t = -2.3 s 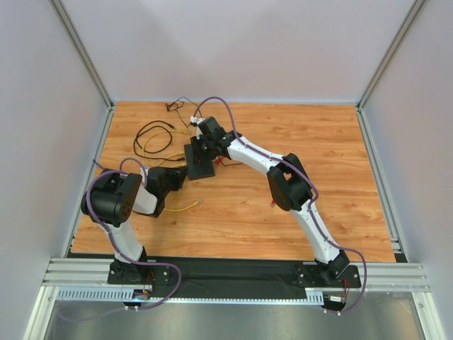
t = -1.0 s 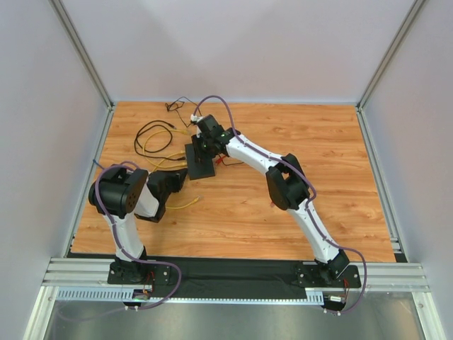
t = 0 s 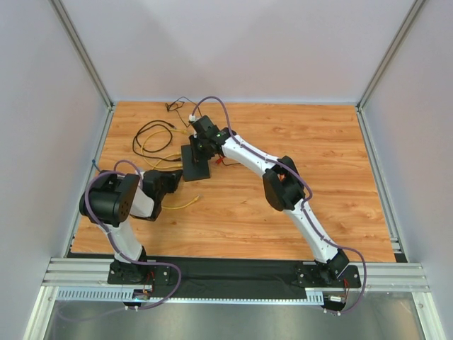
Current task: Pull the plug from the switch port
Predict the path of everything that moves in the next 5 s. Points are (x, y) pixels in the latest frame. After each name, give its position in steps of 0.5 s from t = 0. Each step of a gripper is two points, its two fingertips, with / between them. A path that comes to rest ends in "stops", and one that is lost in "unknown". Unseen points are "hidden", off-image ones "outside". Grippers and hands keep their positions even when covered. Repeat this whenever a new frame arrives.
blue ethernet cable: (133, 174) (132, 170) (130, 164) (136, 142) (157, 125) (223, 138) (264, 149) (260, 157) stops
robot's left gripper: (180, 172)/(180, 171) (178, 170)/(178, 169) (170, 168)/(171, 168) (168, 150)/(168, 150) (190, 149)/(190, 149) (260, 171)/(260, 171) (265, 187)/(265, 187) (264, 195)/(269, 194) (236, 176)/(244, 174) (181, 168)/(187, 162) (177, 173)/(179, 168)
robot's right gripper: (195, 161)/(198, 161) (195, 160)/(198, 160) (195, 160)/(198, 160) (195, 160)/(198, 160) (239, 134)/(244, 134) (317, 136)/(322, 139) (322, 136)/(327, 139) (310, 140)/(314, 143) (266, 137)/(272, 138) (204, 135)/(210, 135) (195, 155)/(199, 154)

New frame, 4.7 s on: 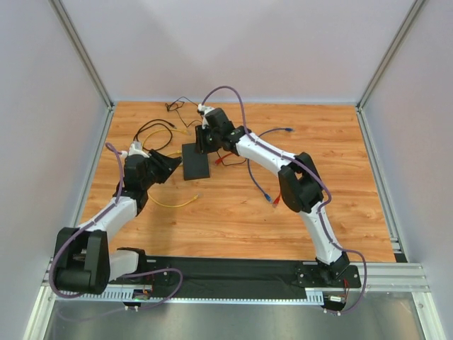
robot's left gripper: (175, 167)/(180, 161) (177, 172)/(179, 167) (179, 175)/(180, 170) (178, 173)/(179, 169) (178, 169)/(178, 164) (180, 168)/(181, 163) (179, 166)/(180, 162) (180, 165)/(180, 161) (180, 163)/(181, 162) (179, 163)/(179, 162) (172, 166)/(172, 165)
robot's right gripper: (196, 150)/(201, 148) (197, 159)/(201, 157) (193, 160)/(197, 159) (191, 159)/(195, 158) (192, 159)/(195, 158) (192, 159)/(195, 158) stops

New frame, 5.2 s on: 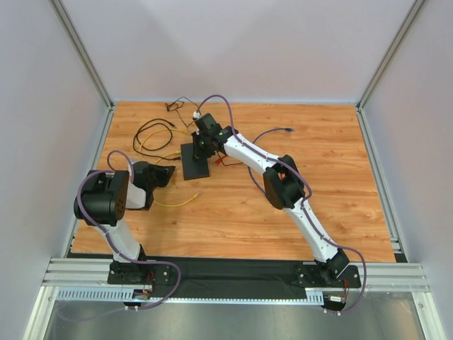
yellow ethernet cable: (158, 147) (140, 141) (129, 135) (125, 139) (126, 130) (135, 120) (155, 115) (196, 125) (253, 139) (267, 166) (266, 168)
black coiled ethernet cable: (154, 139) (153, 140) (151, 143) (149, 145) stops
robot's left gripper: (173, 167)/(173, 167) (168, 138)/(168, 138) (151, 130)/(152, 130) (156, 139)/(157, 139) (153, 115)/(153, 115) (155, 101)/(155, 101) (169, 109)/(169, 109) (205, 116)/(205, 116) (276, 148)/(276, 148) (274, 155)/(276, 155) (249, 154)/(256, 153)
robot's right gripper: (195, 158)/(197, 158) (193, 158)/(196, 158) (201, 152)/(206, 151) (205, 155)/(210, 155) (213, 149)/(218, 149) (216, 150)/(220, 150) (219, 152)/(224, 152) (232, 146)/(237, 146) (300, 137)/(305, 139) (315, 141)/(319, 144) (294, 138)/(298, 140)

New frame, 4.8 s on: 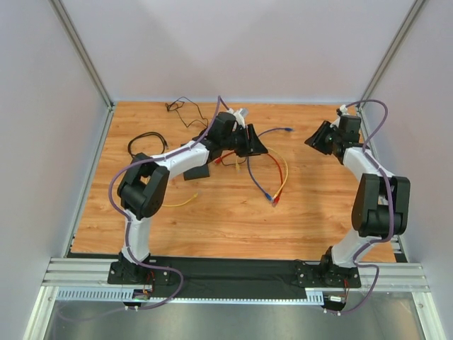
robot's left gripper: (261, 153)/(267, 151) (211, 152)/(219, 150) (177, 167)/(181, 162) (173, 167)/(175, 162) (172, 165)/(173, 160) (175, 163)/(176, 158) (178, 160)/(179, 155) (179, 159)/(179, 156) (177, 159)/(178, 157) (177, 158)/(177, 157) (174, 159)/(174, 158)
robot's right gripper: (305, 141)/(309, 144) (252, 137)/(257, 138) (203, 152)/(206, 151) (196, 155)/(196, 155) (194, 159)/(194, 159) stops

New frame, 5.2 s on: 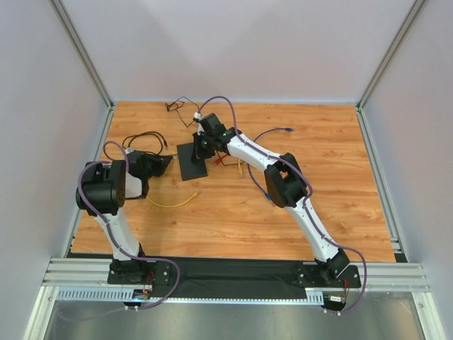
black coiled ethernet cable: (144, 147) (137, 145) (136, 135) (180, 126) (250, 131) (267, 155) stops
robot's left gripper: (170, 158)/(170, 157) (165, 161)/(165, 160) (161, 135)/(161, 135) (202, 117)/(202, 116) (277, 140)/(278, 140) (264, 156)/(271, 154) (189, 147)/(196, 143) (166, 161)/(169, 154) (170, 164)/(171, 157) (172, 157)/(173, 151) (174, 155)/(175, 150)
robot's right gripper: (194, 159)/(194, 159) (194, 159)/(194, 159) (194, 159)/(195, 159) (238, 127)/(239, 127) (305, 132)/(305, 132) (296, 134)/(297, 134) (243, 135)/(244, 135) (197, 159)/(198, 159) (194, 163)/(195, 163) stops

